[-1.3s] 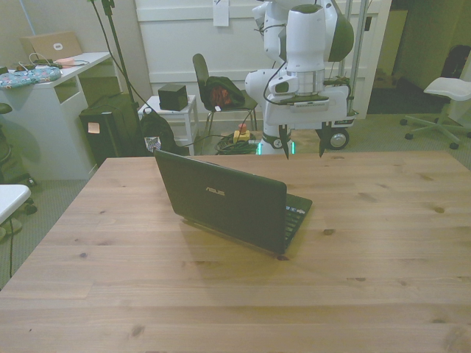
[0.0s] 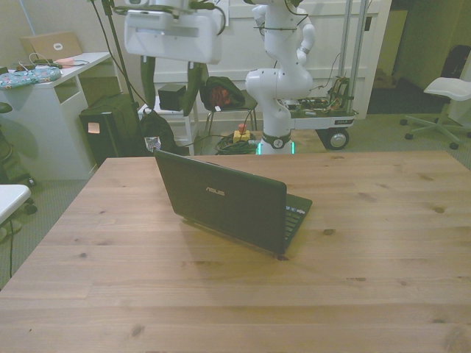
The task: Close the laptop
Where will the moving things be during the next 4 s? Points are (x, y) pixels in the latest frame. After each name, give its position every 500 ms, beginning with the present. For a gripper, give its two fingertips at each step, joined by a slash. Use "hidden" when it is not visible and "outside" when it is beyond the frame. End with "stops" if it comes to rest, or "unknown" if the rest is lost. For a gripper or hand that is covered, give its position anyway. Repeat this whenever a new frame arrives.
black ASUS laptop: (230, 204) (230, 204) (230, 204) (230, 204) (230, 204) (230, 204) (232, 205) (239, 208) (247, 210)
gripper: (157, 104)/(190, 111) (119, 140)/(148, 147) (151, 188)/(187, 196) (167, 193)/(202, 199) (174, 188)/(198, 192) (184, 189)/(190, 190) (209, 179)/(209, 179) (262, 176)/(262, 176) (277, 191)/(277, 191)

